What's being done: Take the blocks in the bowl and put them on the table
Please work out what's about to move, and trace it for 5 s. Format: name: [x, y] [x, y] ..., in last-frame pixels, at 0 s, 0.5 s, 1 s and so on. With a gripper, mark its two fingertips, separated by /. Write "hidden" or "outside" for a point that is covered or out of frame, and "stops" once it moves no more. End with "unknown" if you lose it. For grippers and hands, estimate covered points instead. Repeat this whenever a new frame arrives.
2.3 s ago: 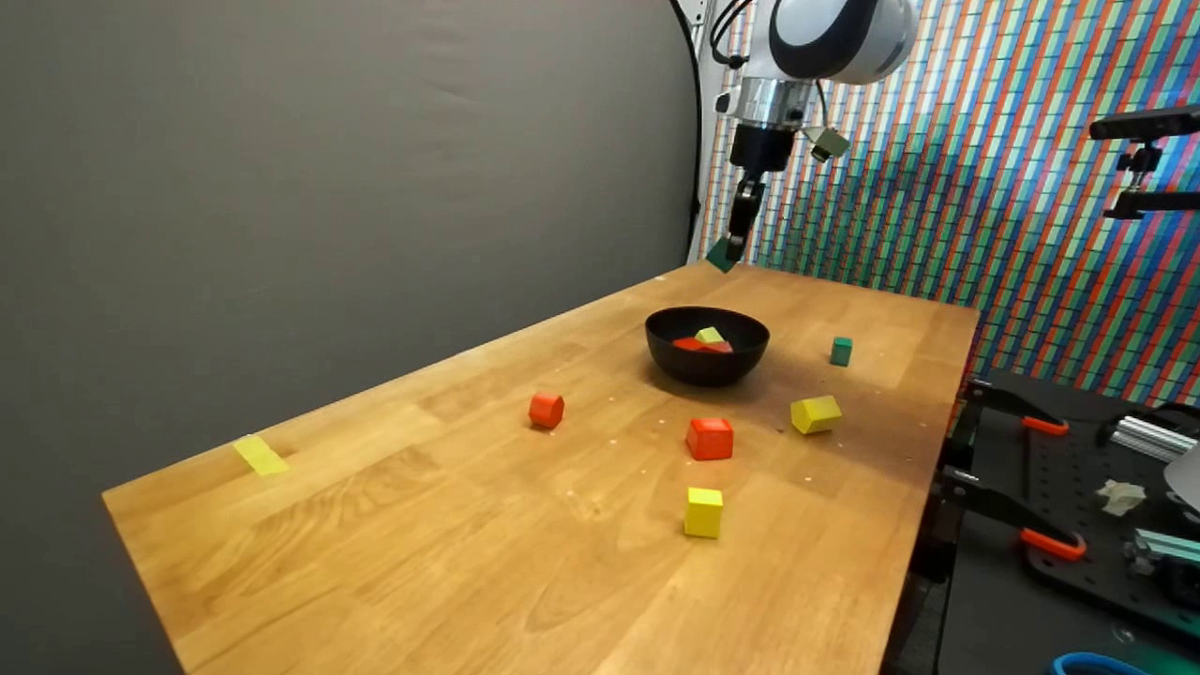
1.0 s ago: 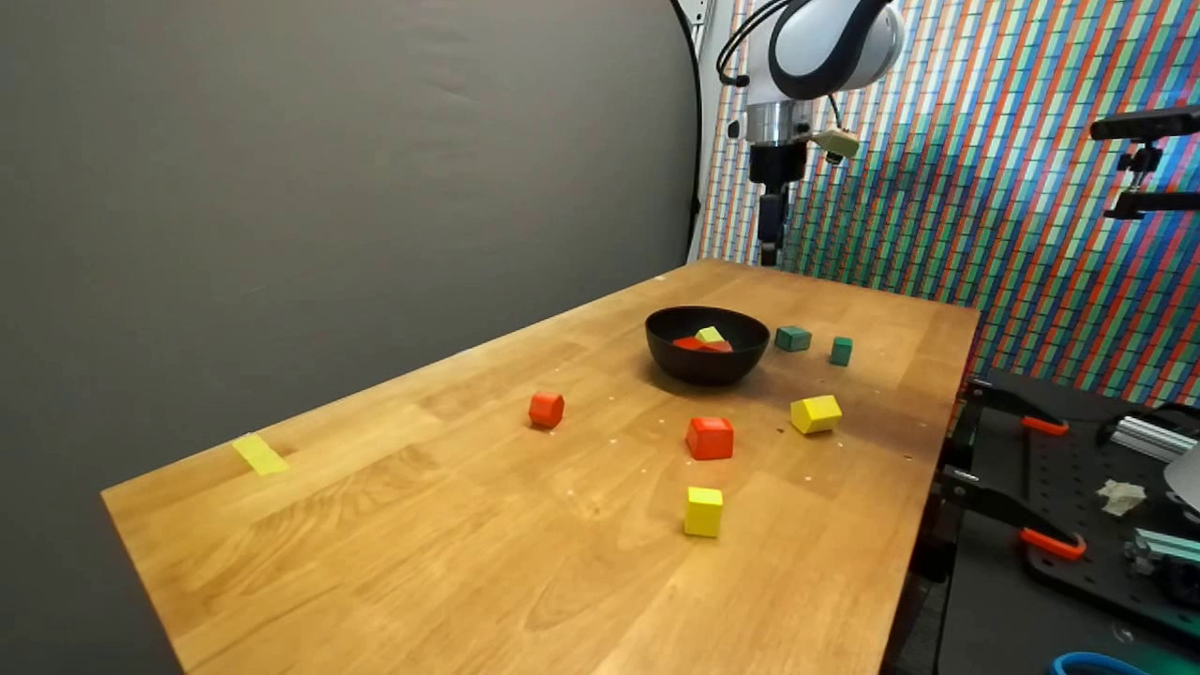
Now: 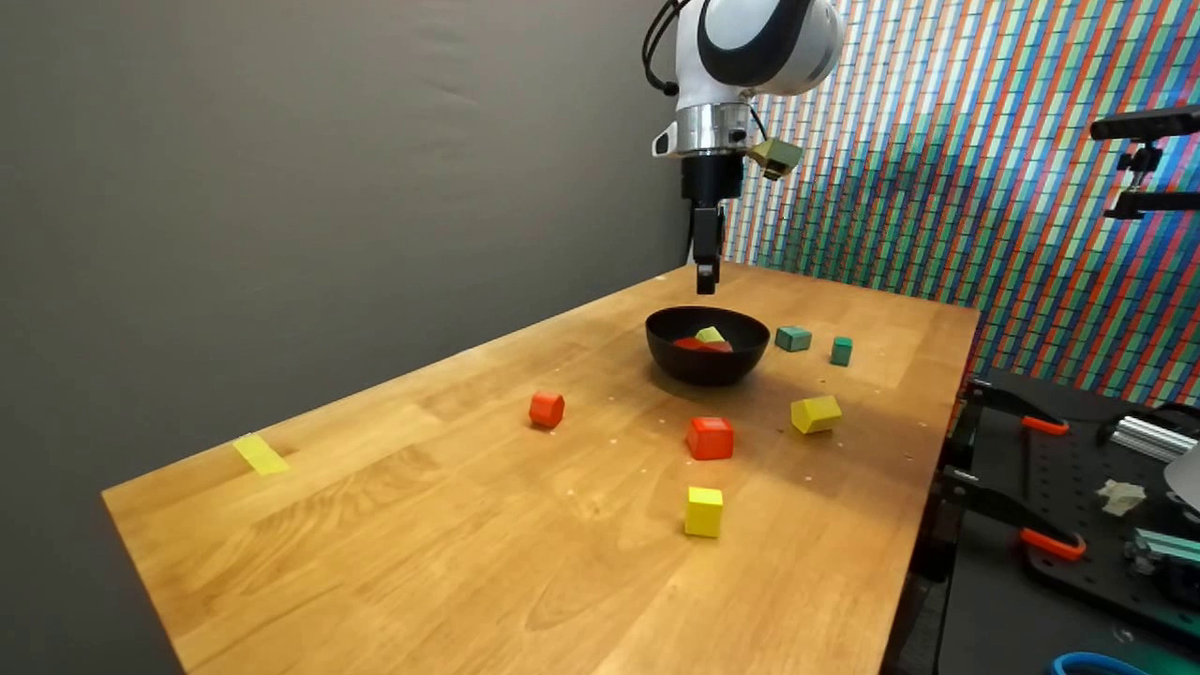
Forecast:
red block: [718, 351] [718, 351] [718, 351] [718, 351] hidden [709, 272] [710, 281] [712, 295] [714, 309] stops
gripper: [712, 284]/[708, 295] [714, 306]/[707, 320] [713, 332]/[698, 349] [731, 345]/[717, 364] [732, 363]/[725, 375] [720, 320]/[712, 331] [722, 239]/[715, 248] [713, 269]/[709, 279] [701, 286]/[695, 302] [685, 249]/[686, 266] [678, 224]/[684, 240]

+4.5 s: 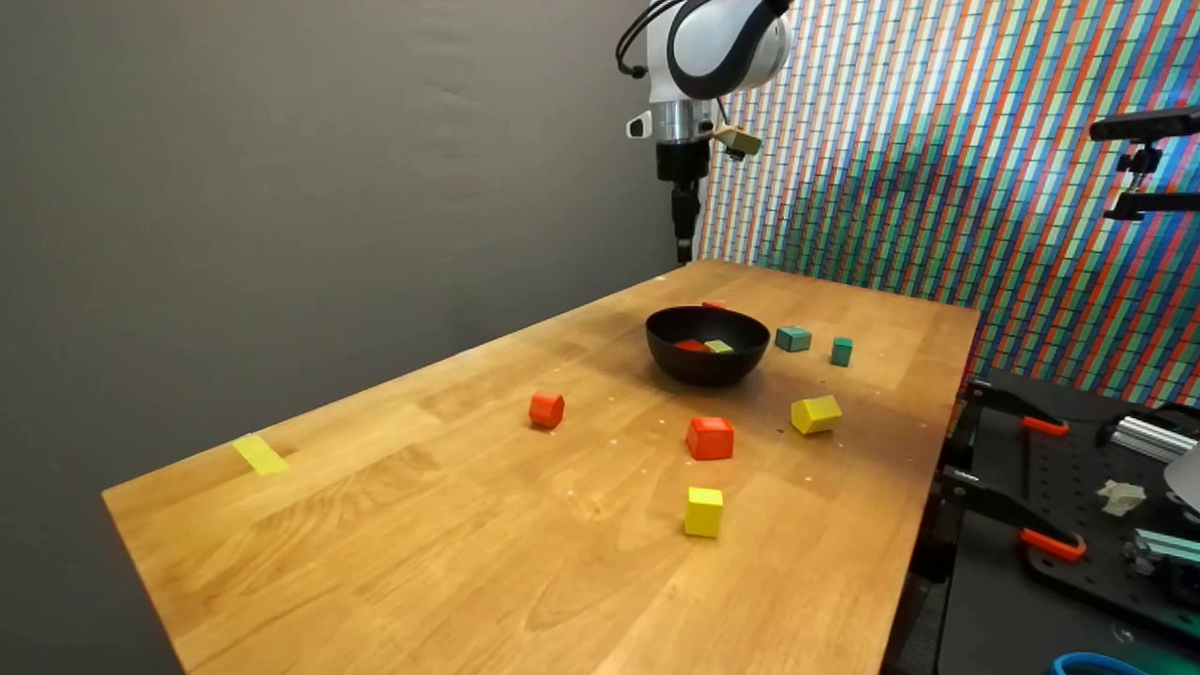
red cube: [692, 349] [692, 349] [692, 349] [692, 349] [692, 349] [691, 349] [691, 350] [663, 285] [626, 279] [598, 315] [598, 332]
gripper: [684, 245]/[686, 261] [676, 224]/[682, 240] [656, 258]/[658, 283] [667, 289]/[670, 314] [675, 334]/[684, 360] [682, 344]/[693, 370] [695, 359]/[703, 375] [670, 297]/[676, 310] [617, 259]/[624, 272] [599, 318]/[606, 329] [581, 295]/[591, 314]

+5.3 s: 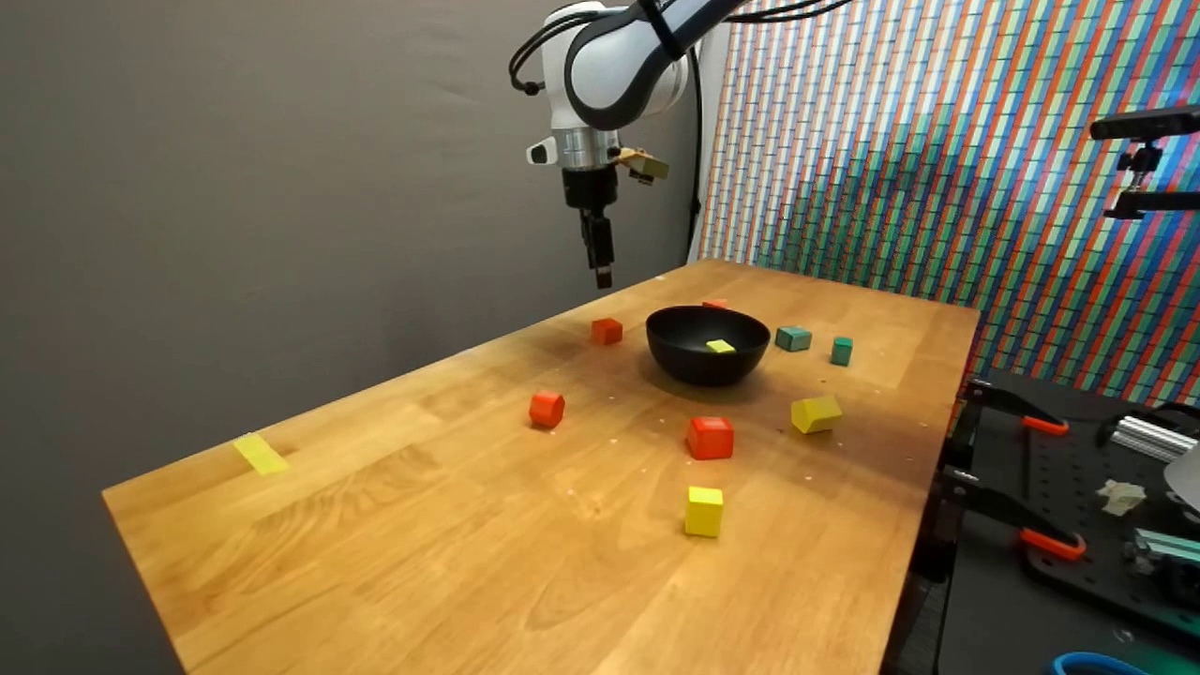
small red block: hidden hidden hidden hidden hidden hidden hidden [673, 275] [653, 308] [646, 315] [645, 315]
pale yellow block: [720, 351] [720, 351] [720, 351] hidden hidden [697, 349] stops
gripper: [597, 269]/[606, 288] [669, 278]/[671, 292] [702, 308]/[695, 322] [735, 352]/[720, 367] [733, 367]/[720, 380] [714, 339]/[708, 346] [696, 285]/[692, 294] [666, 265]/[662, 275] [650, 307]/[647, 315] [636, 275]/[632, 293] [649, 253]/[649, 271]

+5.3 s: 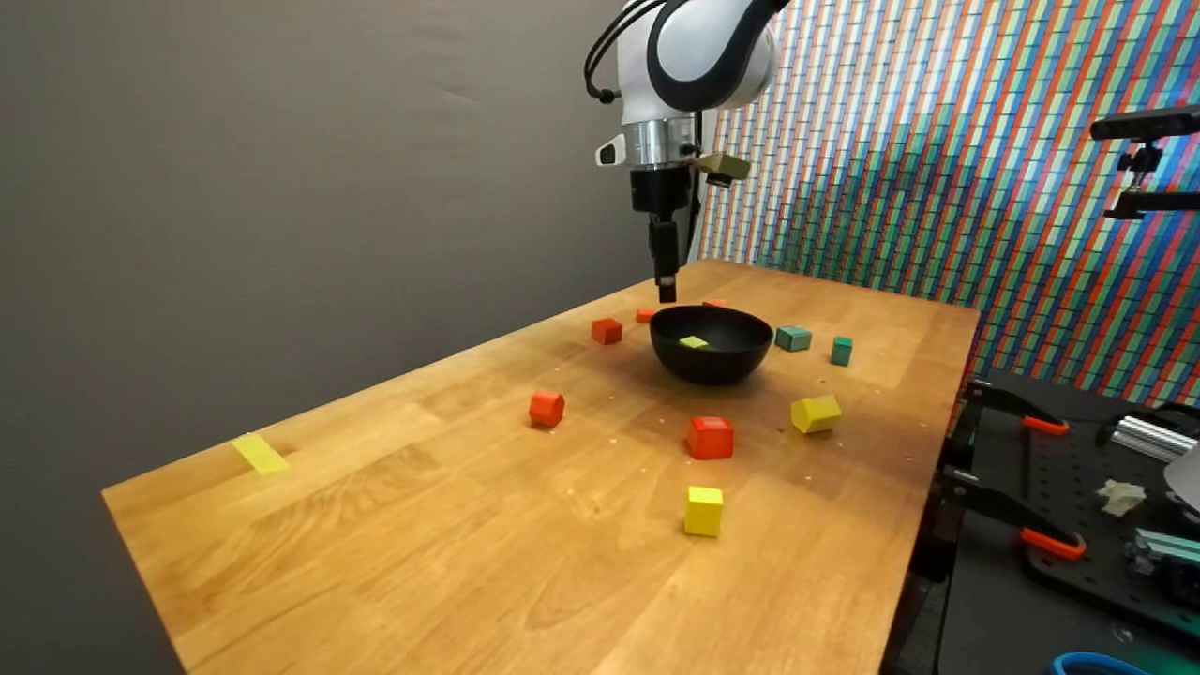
pale yellow block: [694, 347] [694, 347] [694, 347] [694, 347] [696, 347] [694, 330] [688, 302] [682, 274] [645, 294] [600, 326] [574, 344]
small yellow block: hidden hidden hidden hidden hidden hidden hidden [658, 274] [626, 301] [586, 334] [563, 354]
gripper: [663, 285]/[668, 302] [673, 298]/[678, 313] [721, 322]/[717, 334] [717, 326]/[710, 342] [710, 335]/[695, 354] [697, 343]/[680, 360] [690, 344]/[676, 357] [681, 283]/[670, 301] [603, 269]/[598, 290] [567, 329]/[568, 349] [565, 342]/[568, 360]

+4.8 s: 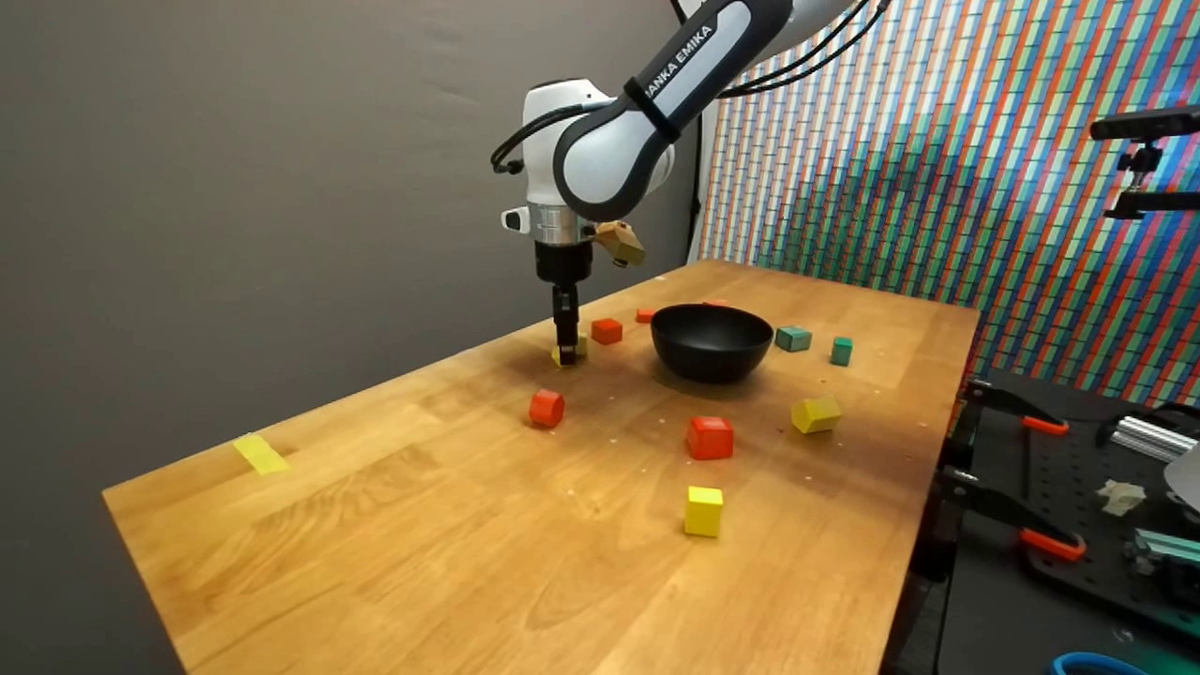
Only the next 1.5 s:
gripper: [567, 344]/[568, 363] [566, 322]/[574, 346] [602, 268]/[620, 288] [693, 267]/[719, 281]

